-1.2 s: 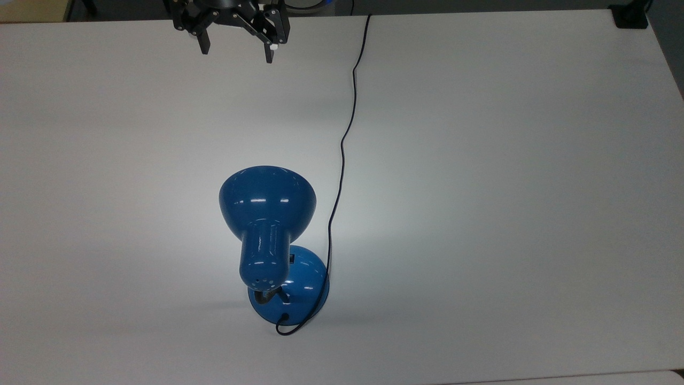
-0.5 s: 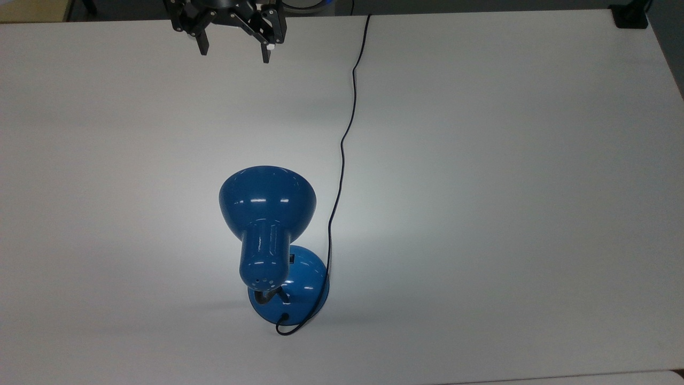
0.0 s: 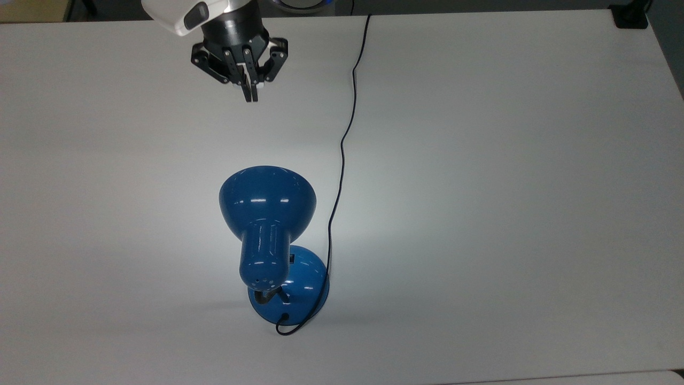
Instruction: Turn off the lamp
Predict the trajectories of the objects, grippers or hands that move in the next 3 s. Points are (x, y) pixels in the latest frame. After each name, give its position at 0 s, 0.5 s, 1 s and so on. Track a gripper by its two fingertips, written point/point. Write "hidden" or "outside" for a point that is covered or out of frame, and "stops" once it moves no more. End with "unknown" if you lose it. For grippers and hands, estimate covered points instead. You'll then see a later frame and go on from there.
black robot gripper: (249, 102)/(255, 102) (259, 191)/(265, 191) (276, 241)/(283, 241) (286, 255)/(292, 255) (288, 260)/(295, 260) (290, 262)/(296, 262) (291, 247)/(297, 247)

